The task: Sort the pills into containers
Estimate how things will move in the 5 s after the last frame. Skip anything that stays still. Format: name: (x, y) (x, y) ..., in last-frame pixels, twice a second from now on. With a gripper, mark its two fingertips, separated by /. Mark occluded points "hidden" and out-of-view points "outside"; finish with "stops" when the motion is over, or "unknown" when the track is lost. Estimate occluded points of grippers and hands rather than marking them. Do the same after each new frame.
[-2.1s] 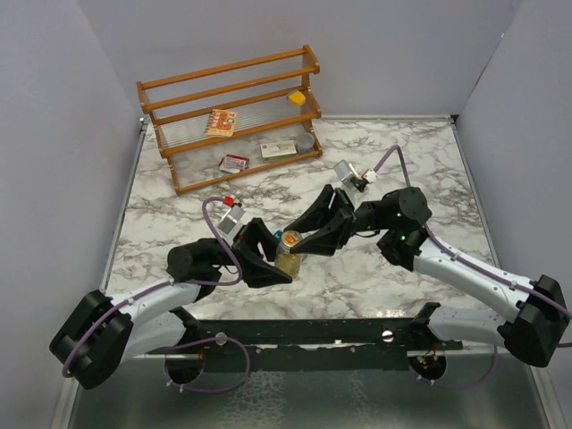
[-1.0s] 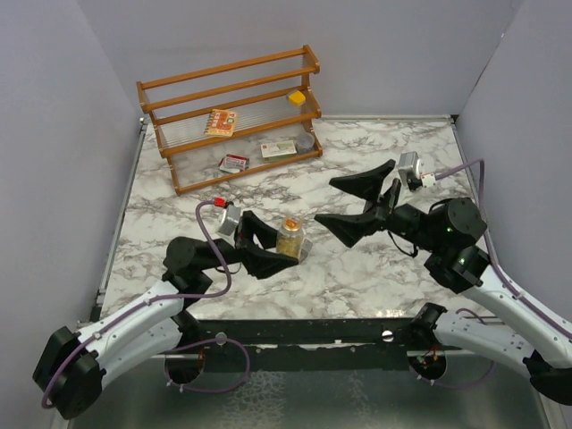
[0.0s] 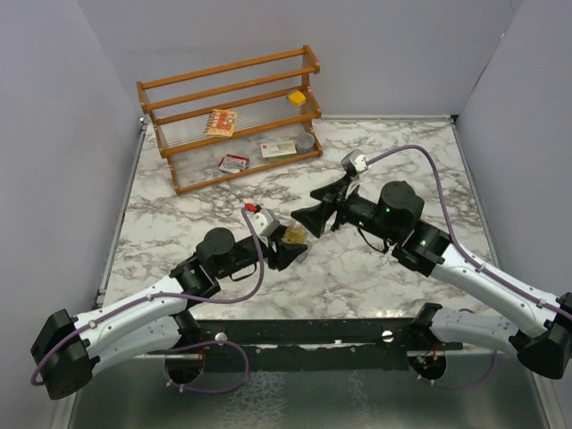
clear pill bottle: (296, 231) (295, 227) (294, 224) (294, 223) (295, 225) (297, 240) (297, 263) (295, 272) (291, 253) (292, 232) (289, 230)
bottle cap with orange label: (302, 214) (301, 211) (301, 208) (301, 207) (302, 209) (303, 224) (302, 248) (292, 260) (290, 241) (292, 218) (292, 214)
robot's left gripper: (296, 230)/(306, 244) (293, 226)/(305, 240) (293, 224)/(305, 237) (293, 223)/(305, 236) (295, 225)/(306, 239) (307, 238)/(312, 256) (306, 265)/(305, 285) (309, 272)/(305, 294) (301, 250)/(304, 270) (294, 232)/(304, 247) (291, 230)/(302, 244)
robot's right gripper: (293, 211)/(311, 192) (294, 216)/(310, 199) (293, 215)/(308, 199) (293, 212)/(304, 201) (294, 215)/(302, 206) (296, 228)/(299, 216) (300, 255)/(298, 238) (306, 247)/(310, 212) (321, 238)/(331, 204) (297, 208)/(317, 180) (282, 218)/(308, 192)

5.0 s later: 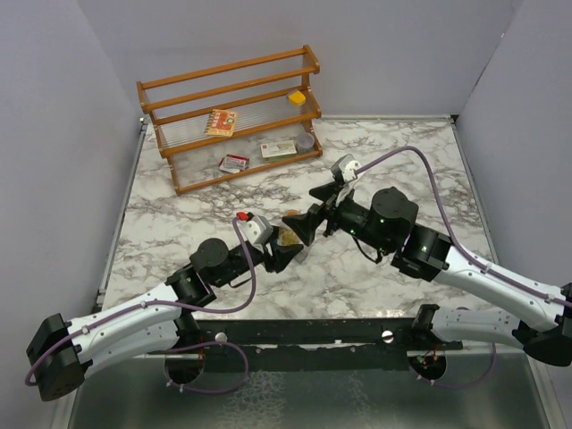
clear pill bottle: (290, 231) (287, 228) (287, 228) (287, 228) (290, 236) (293, 250) (294, 269) (294, 279) (294, 283) (295, 282) (289, 301)
bottle cap with orange label: (292, 214) (290, 214) (290, 213) (290, 213) (292, 221) (296, 236) (298, 256) (300, 265) (299, 270) (300, 269) (317, 230)
robot's left gripper: (291, 230)/(302, 244) (289, 228)/(301, 242) (289, 228)/(301, 241) (289, 228)/(301, 242) (291, 232)/(302, 247) (301, 252)/(305, 270) (304, 271)/(303, 292) (304, 281)/(299, 303) (305, 286)/(299, 308) (305, 283)/(299, 306) (297, 307)/(285, 331)
robot's right gripper: (283, 217)/(309, 191) (277, 223)/(302, 199) (279, 220)/(297, 203) (282, 217)/(293, 207) (284, 225)/(293, 213) (288, 242)/(294, 228) (293, 262)/(294, 245) (296, 272)/(294, 252) (295, 277)/(292, 257) (296, 275)/(293, 255) (301, 247)/(301, 227)

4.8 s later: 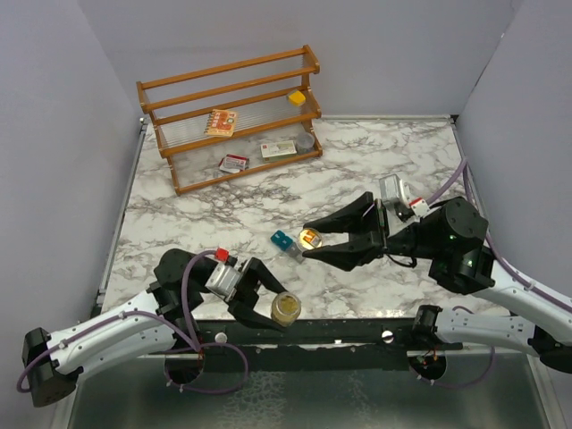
clear pill bottle: (286, 309) (295, 289) (290, 259) (284, 255) hidden hidden hidden hidden hidden hidden (280, 256)
bottle cap with orange label: (310, 239) (327, 217) (332, 202) (342, 194) (346, 197) (347, 202) (349, 206) (355, 207) (356, 209) (357, 210) (362, 210)
robot's left gripper: (300, 305)/(289, 328) (305, 284)/(301, 307) (287, 253)/(298, 265) (280, 258)/(292, 269) (274, 272)/(287, 281) (273, 276)/(286, 285) (276, 274)/(289, 283) (274, 272)/(287, 282) (276, 269)/(288, 280) (274, 264)/(286, 275) (270, 265)/(281, 277)
robot's right gripper: (304, 248)/(303, 227) (318, 225)/(322, 206) (323, 201)/(335, 192) (334, 194)/(348, 188) (338, 198)/(352, 193) (337, 203)/(351, 200) (341, 206)/(355, 202) (345, 207)/(359, 204) (346, 210)/(360, 206) (348, 210)/(362, 206) (354, 210)/(368, 206)

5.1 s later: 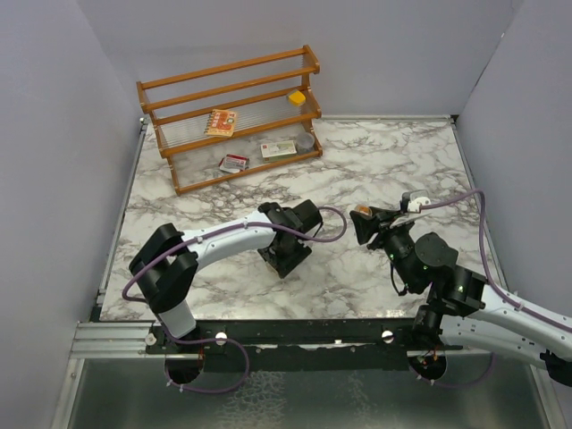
clear pill bottle: (280, 256) (281, 256) (281, 256) (281, 256) hidden hidden (275, 251) (280, 260) (287, 270) stops
bottle cap with orange label: (363, 210) (365, 211) (367, 211) (366, 212) (362, 213) (350, 211) (318, 217) (300, 235) (297, 253) (293, 257) (291, 259)
robot's left gripper: (270, 264)/(281, 276) (271, 265)/(282, 277) (273, 263)/(284, 275) (272, 264)/(283, 276) (273, 262)/(284, 274) (272, 246)/(285, 257) (269, 238)/(280, 253) (287, 259)/(290, 280) (297, 267)/(298, 288) stops
robot's right gripper: (354, 210)/(368, 207) (356, 210)/(370, 207) (357, 211)/(370, 208) (356, 212)/(370, 208) (353, 213)/(367, 210) (341, 211)/(355, 207) (317, 214)/(327, 203) (288, 246)/(291, 229) (292, 261)/(291, 242) (288, 268)/(286, 250) (286, 270)/(284, 252)

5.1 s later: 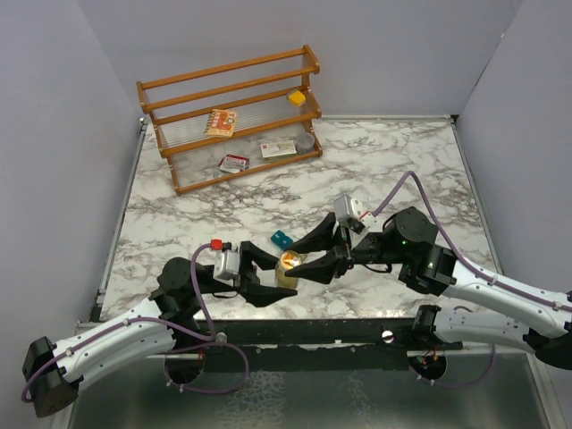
clear pill bottle: (287, 272) (288, 273) (290, 273) (290, 268) (288, 255) (283, 239) (282, 223) (283, 217) (284, 215) (289, 229) (295, 247)
bottle cap with orange label: (290, 260) (292, 263) (293, 262) (294, 257) (292, 244) (286, 226) (285, 210) (286, 204) (286, 203) (288, 217) (295, 236)
robot's left gripper: (297, 268)/(297, 290) (298, 271)/(298, 292) (298, 271)/(297, 293) (300, 264)/(300, 286) (293, 252)/(298, 271) (284, 235)/(293, 253) (283, 219)/(295, 232) (282, 211)/(296, 225) (283, 207)/(297, 221) (294, 222)/(303, 240) (309, 265)/(307, 287)
robot's right gripper: (286, 271)/(284, 252) (287, 275)/(285, 257) (288, 275)/(286, 256) (288, 269)/(287, 251) (285, 254)/(288, 238) (278, 235)/(284, 221) (275, 215)/(285, 205) (277, 215)/(292, 201) (286, 222)/(302, 206) (312, 241)/(324, 215) (311, 268)/(313, 236)

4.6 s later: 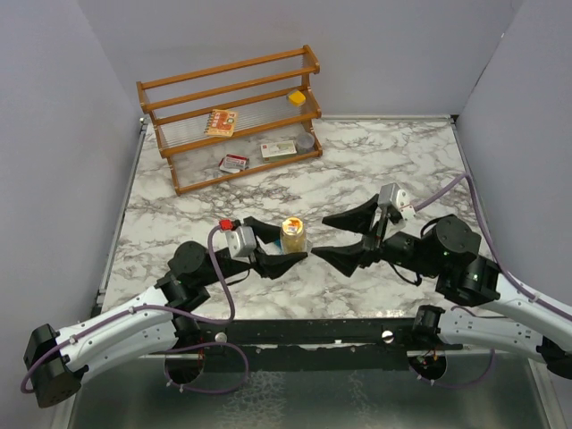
clear pill bottle: (293, 237) (296, 249) (299, 262) (301, 274) (299, 272) (298, 257) (295, 245) (290, 232) (290, 220) (292, 211) (295, 206)
bottle cap with orange label: (292, 226) (296, 239) (299, 252) (302, 265) (301, 262) (301, 246) (296, 234) (293, 220) (292, 208) (295, 199) (297, 195)
robot's left gripper: (299, 231)/(307, 251) (309, 268)/(307, 290) (313, 274)/(309, 296) (312, 273)/(309, 295) (312, 271)/(309, 293) (303, 254)/(306, 275) (302, 240)/(309, 259) (292, 225)/(303, 243) (291, 214)/(304, 228) (291, 205)/(306, 217) (293, 201)/(309, 213)
robot's right gripper: (312, 248)/(322, 220) (309, 270)/(310, 237) (299, 270)/(299, 243) (298, 277)/(296, 249) (296, 272)/(294, 253) (294, 257)/(296, 238) (288, 243)/(293, 227) (283, 228)/(290, 214) (282, 213)/(292, 202) (283, 202)/(296, 192) (285, 206)/(306, 191)

